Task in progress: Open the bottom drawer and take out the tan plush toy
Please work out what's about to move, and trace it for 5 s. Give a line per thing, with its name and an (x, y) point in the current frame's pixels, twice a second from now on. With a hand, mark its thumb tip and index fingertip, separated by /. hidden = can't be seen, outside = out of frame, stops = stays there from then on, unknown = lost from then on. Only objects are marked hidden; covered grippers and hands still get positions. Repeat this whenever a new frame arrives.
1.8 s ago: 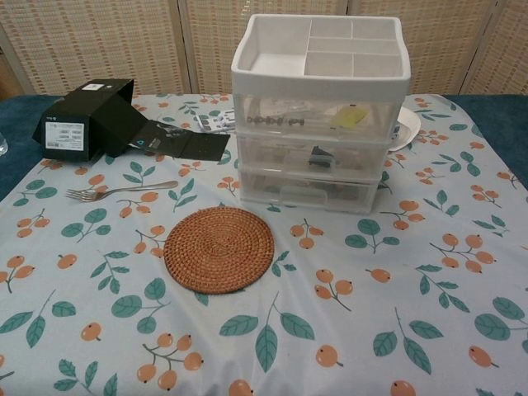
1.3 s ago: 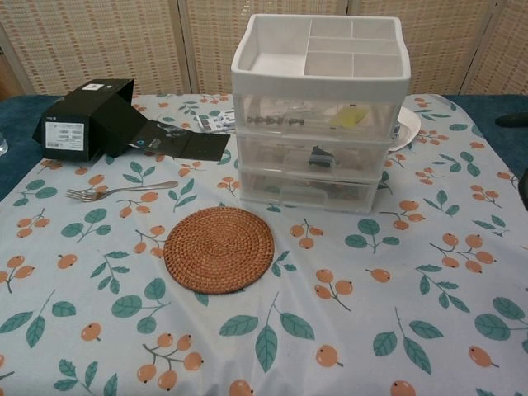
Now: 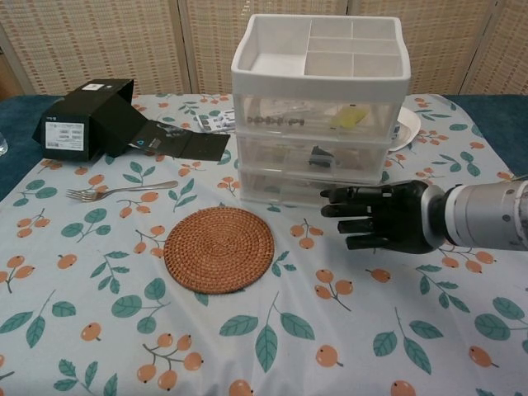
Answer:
clear plastic drawer: (309, 174) (309, 174) (309, 174) (309, 174) (309, 174) (306, 172) (304, 179) (304, 184) stops
robot hand: (331, 196)/(321, 194) (302, 198)/(296, 198) (290, 199)/(289, 198) (283, 201)/(287, 198) (281, 202)/(285, 199) (277, 204)/(282, 200) (277, 213)/(275, 207) (281, 223)/(273, 207) (328, 205)/(314, 178) (335, 202)/(322, 181) (327, 219)/(318, 192)

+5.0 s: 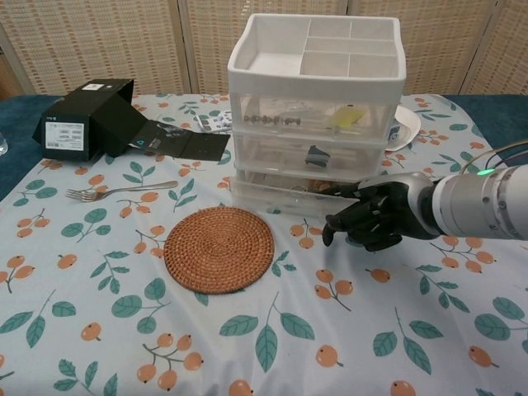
tan plush toy keychain: (335, 184) (335, 193) (333, 206) (334, 214) (335, 218) (335, 218) (335, 218) (335, 218) (335, 218) (331, 219) (324, 222)
clear plastic drawer: (304, 184) (302, 197) (299, 214) (298, 223) stops
round woven mat: (219, 249) (210, 268) (204, 280) stops
robot hand: (327, 219)/(318, 192) (337, 234)/(324, 208) (339, 252)/(314, 231) (344, 263)/(317, 237) (358, 244)/(332, 212) (376, 221)/(354, 195) (365, 218)/(345, 200) (349, 210)/(326, 204) (351, 192)/(333, 191) (342, 201)/(330, 198) (323, 204)/(313, 200)

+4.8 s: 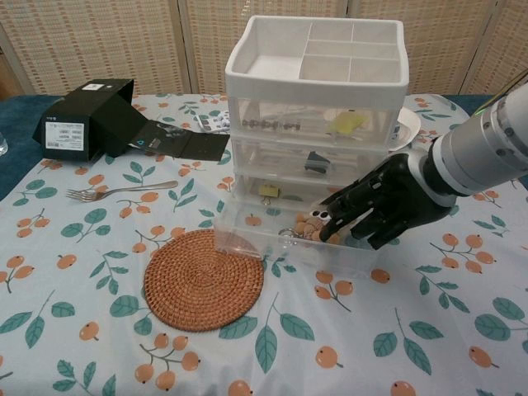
tan plush toy keychain: (325, 222) (323, 221) (323, 222) (308, 223) stops
robot hand: (328, 210)/(321, 204) (315, 196)/(302, 195) (343, 207)/(332, 202) (317, 214)/(315, 203) (309, 210)/(295, 205) (334, 184)/(304, 145) (333, 213)/(283, 155) (332, 204)/(270, 158) (333, 220)/(276, 189) (334, 229)/(280, 203) (338, 230)/(286, 208)

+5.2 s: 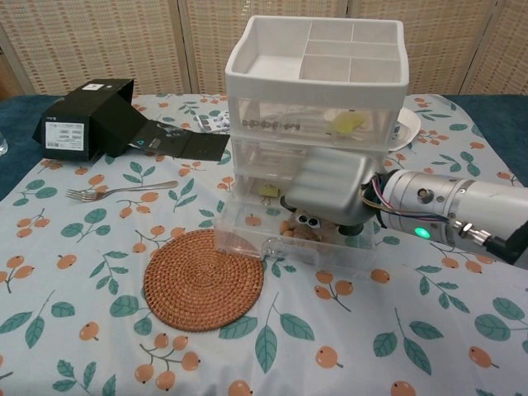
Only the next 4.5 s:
tan plush toy keychain: (310, 224) (311, 225) (306, 221) (307, 200) (333, 184) (365, 207) (340, 252) (332, 270) stops
robot hand: (339, 230)/(289, 210) (335, 229)/(294, 212) (330, 219)/(291, 201) (332, 197)/(294, 176) (363, 181)/(323, 154) (401, 206)/(355, 174) (370, 245)/(325, 219) (359, 232)/(313, 207) (435, 179)/(380, 135) (526, 140)/(473, 83)

